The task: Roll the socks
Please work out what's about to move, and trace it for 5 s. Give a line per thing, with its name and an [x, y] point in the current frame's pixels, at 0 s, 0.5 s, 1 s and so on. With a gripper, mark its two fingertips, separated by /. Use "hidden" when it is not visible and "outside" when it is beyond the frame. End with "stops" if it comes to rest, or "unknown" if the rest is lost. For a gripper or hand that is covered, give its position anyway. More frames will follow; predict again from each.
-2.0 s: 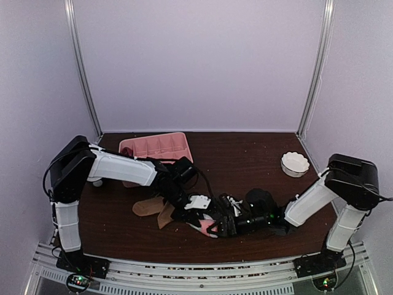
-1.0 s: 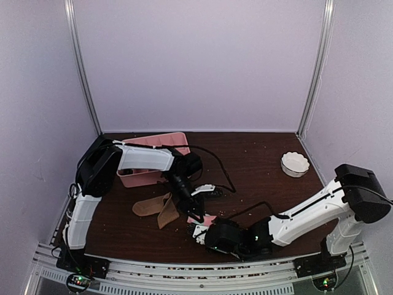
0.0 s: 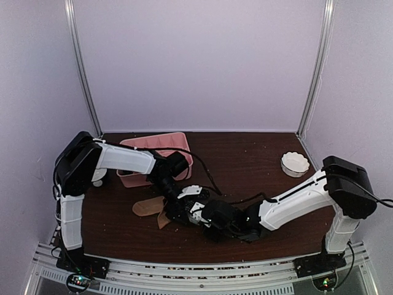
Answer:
pink, mint and white sock: [193, 218] [187, 223] [188, 230] [194, 235] [195, 239] [197, 239] [198, 237] [193, 225] [183, 202] stops
robot's left gripper: [195, 213]/[189, 226] [187, 203]/[179, 225] [189, 217]/[183, 229] [187, 214]/[178, 228] [188, 219]/[179, 234] [194, 225]/[185, 240] [196, 219]/[188, 234] [194, 210]/[186, 225] [182, 189]/[176, 204] [180, 185]/[173, 198] [181, 182]/[174, 195]
robot's right gripper: [202, 226]/[204, 222] [193, 233]/[196, 230] [193, 236]/[195, 234] [196, 243]/[198, 242] [197, 242]/[199, 241] [197, 239]/[199, 238] [197, 235]/[199, 235] [193, 226]/[194, 227] [184, 206]/[186, 205] [185, 206]/[188, 204] [187, 208]/[190, 206]

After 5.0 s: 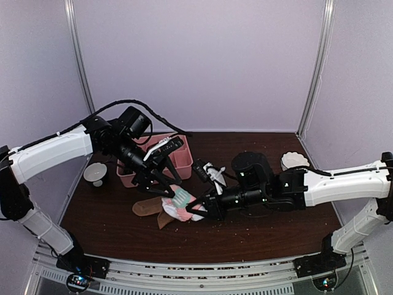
pink, mint and white sock: [182, 205] [182, 203] [182, 202] [176, 193] [155, 159] [129, 134] [131, 145] [137, 147] [140, 149] stops
robot's left gripper: [181, 182]/[174, 195] [183, 185]/[175, 198] [184, 190]/[178, 200] [181, 196]/[179, 197] [142, 138]/[143, 139] [127, 128]/[129, 129] [132, 136]/[135, 137] [137, 140]/[139, 141] [139, 144]/[142, 146] [129, 140]/[147, 149] [125, 133]/[139, 141]
robot's right gripper: [187, 208]/[190, 206] [187, 208]/[190, 205] [186, 207]/[189, 204] [185, 206]/[188, 203] [204, 178]/[228, 167] [216, 181]/[241, 174] [215, 182]/[240, 175] [215, 185]/[240, 178] [214, 185]/[239, 178] stops

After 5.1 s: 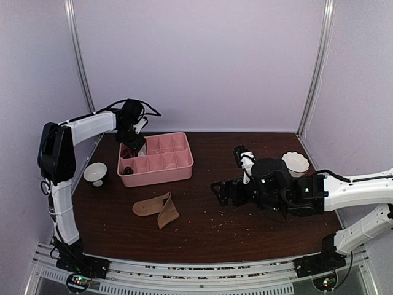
brown ribbed sock: [158, 209] [158, 209] [158, 209] [158, 209] [158, 209] [158, 209] [158, 209] [159, 209] [162, 207] [166, 206] [190, 223]
robot's left gripper: [126, 139]/[140, 148] [129, 135]/[141, 144] [131, 137]/[144, 147] [126, 130]/[142, 143] [104, 120]/[121, 133] [106, 162]/[118, 179] [115, 174]/[123, 190] [130, 195]/[133, 211] [129, 197]/[133, 209] [131, 196]/[135, 208] [150, 198]/[152, 211]
robot's right gripper: [211, 186]/[236, 179] [207, 189]/[230, 183] [206, 191]/[228, 185] [205, 192]/[229, 184] [174, 211]/[198, 195] [152, 227]/[167, 212] [187, 216]/[187, 216] [156, 213]/[171, 205] [156, 222]/[165, 217] [178, 220]/[178, 220] [221, 223]/[221, 223]

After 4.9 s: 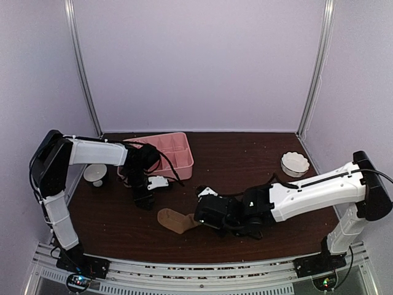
brown ribbed sock: [189, 221] [191, 232] [193, 235] [195, 235] [203, 226] [200, 218] [200, 218] [200, 218] [206, 212] stops
robot's left gripper: [147, 197]/[150, 209] [153, 200]/[155, 213] [158, 195]/[160, 208] [166, 200]/[167, 212] [190, 184]/[192, 197] [207, 169]/[209, 187] [195, 140]/[201, 164] [156, 152]/[166, 173] [165, 192]/[168, 212] [173, 199]/[173, 220] [183, 222]/[179, 239]
robot's right gripper: [217, 213]/[217, 213] [201, 271]/[205, 262] [201, 236]/[208, 229] [220, 239]/[226, 234] [219, 244]/[226, 239] [206, 245]/[211, 242] [207, 229]/[213, 225] [204, 198]/[209, 196] [220, 191]/[224, 190] [218, 173]/[242, 175] [216, 205]/[240, 201]

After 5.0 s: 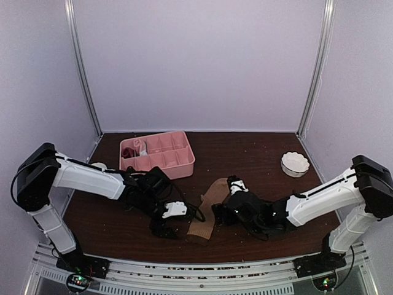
brown ribbed sock: [208, 210] [208, 210] [209, 210] [209, 210] [209, 208] [210, 206] [212, 204] stops
robot's left gripper: [182, 221]/[178, 239] [190, 227]/[185, 244] [182, 215]/[178, 233] [175, 210]/[172, 229] [176, 212]/[171, 232] [186, 227]/[180, 243] [192, 226]/[189, 236] [194, 228]/[188, 242] [195, 230]/[191, 238] [196, 232]/[196, 233] [195, 231]/[195, 232]
robot's right gripper: [213, 207]/[237, 202] [207, 221]/[230, 209] [195, 251]/[206, 233] [196, 252]/[202, 241] [199, 243]/[200, 242] [197, 238]/[197, 238] [197, 241]/[197, 241] [198, 238]/[198, 238] [198, 237]/[198, 237] [200, 236]/[202, 236] [210, 227]/[230, 217]

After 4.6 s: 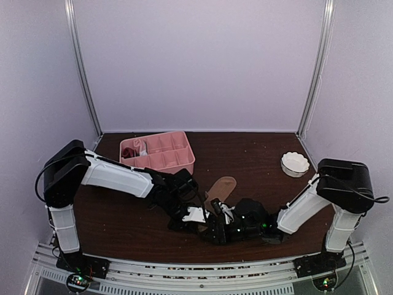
robot's left gripper: [196, 231]/[196, 232] [195, 231]/[195, 232] [197, 232]/[197, 233] [197, 232]/[197, 233] [197, 232]/[197, 233] [197, 232]/[197, 233] [197, 229]/[195, 236] [188, 217]/[185, 228] [189, 220]/[186, 231] [184, 222]/[181, 232] [184, 221]/[180, 232]
robot's right gripper: [200, 235]/[205, 234] [219, 219]/[242, 211] [223, 236]/[241, 220] [197, 237]/[209, 224] [198, 234]/[206, 226] [201, 233]/[203, 231] [204, 231]/[204, 231] [208, 233]/[208, 233] [206, 234]/[206, 234] [199, 233]/[199, 233] [198, 230]/[198, 230]

